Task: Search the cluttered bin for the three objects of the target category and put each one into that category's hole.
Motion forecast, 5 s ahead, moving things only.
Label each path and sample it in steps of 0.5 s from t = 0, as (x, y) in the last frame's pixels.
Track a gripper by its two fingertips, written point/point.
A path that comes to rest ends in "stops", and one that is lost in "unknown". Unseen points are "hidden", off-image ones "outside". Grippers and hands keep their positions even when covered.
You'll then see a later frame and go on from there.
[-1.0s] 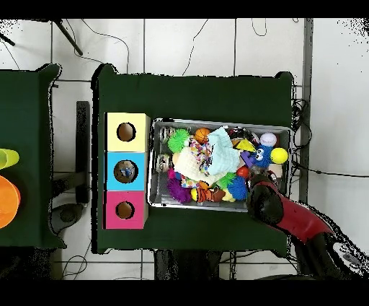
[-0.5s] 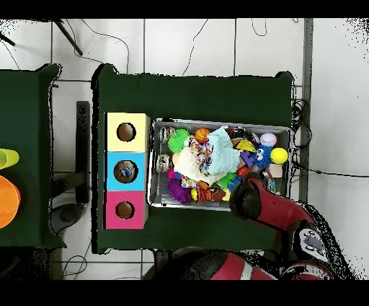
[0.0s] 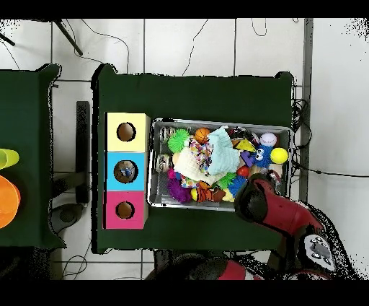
gripper: (267, 174)/(271, 172) (272, 176)/(277, 174) (263, 181)/(268, 179) (248, 179)/(253, 177) (236, 174)/(242, 172) (210, 174)/(215, 173) (190, 179)/(196, 178) (184, 180)/(189, 180) (168, 189)/(173, 189) (155, 180)/(161, 181) (148, 166)/(153, 167)

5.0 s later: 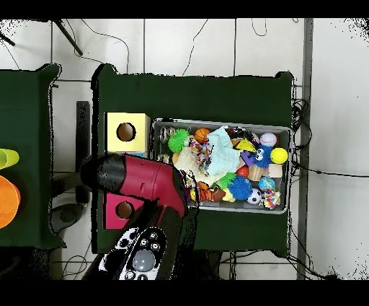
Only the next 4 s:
gripper: (148, 166)/(153, 167) (147, 159)/(147, 159) (145, 155)/(145, 155) (141, 154)/(141, 154) (138, 157)/(138, 157) (133, 155)/(133, 155) (130, 157)/(130, 157) (129, 162)/(129, 162) (133, 162)/(133, 162)

